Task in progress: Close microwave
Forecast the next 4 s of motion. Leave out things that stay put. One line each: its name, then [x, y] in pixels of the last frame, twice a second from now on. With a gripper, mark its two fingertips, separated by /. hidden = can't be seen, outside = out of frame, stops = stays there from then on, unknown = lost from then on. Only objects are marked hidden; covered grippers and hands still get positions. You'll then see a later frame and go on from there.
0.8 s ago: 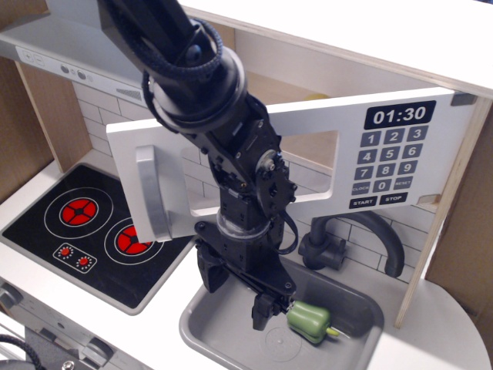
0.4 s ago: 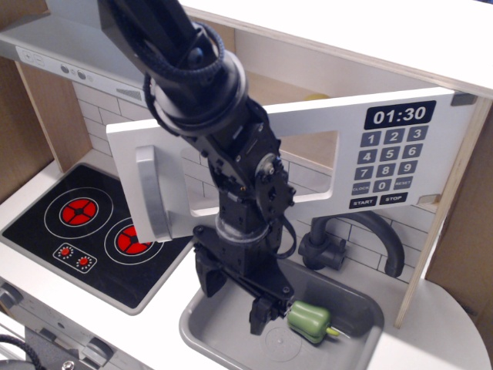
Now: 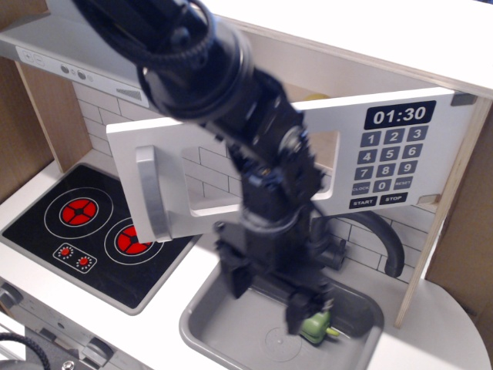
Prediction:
white microwave door: [289, 164] [289, 164] [289, 160] [297, 134] [308, 121] [314, 113] [320, 109] [324, 105] [324, 105]
black robot gripper: [237, 298]/[293, 334] [261, 262]/[320, 297] [244, 218]/[310, 246] [234, 194]/[295, 200] [246, 172]/[303, 179] [254, 153]/[309, 165] [260, 147]/[313, 160] [256, 153]/[310, 165] [220, 191]/[276, 205]

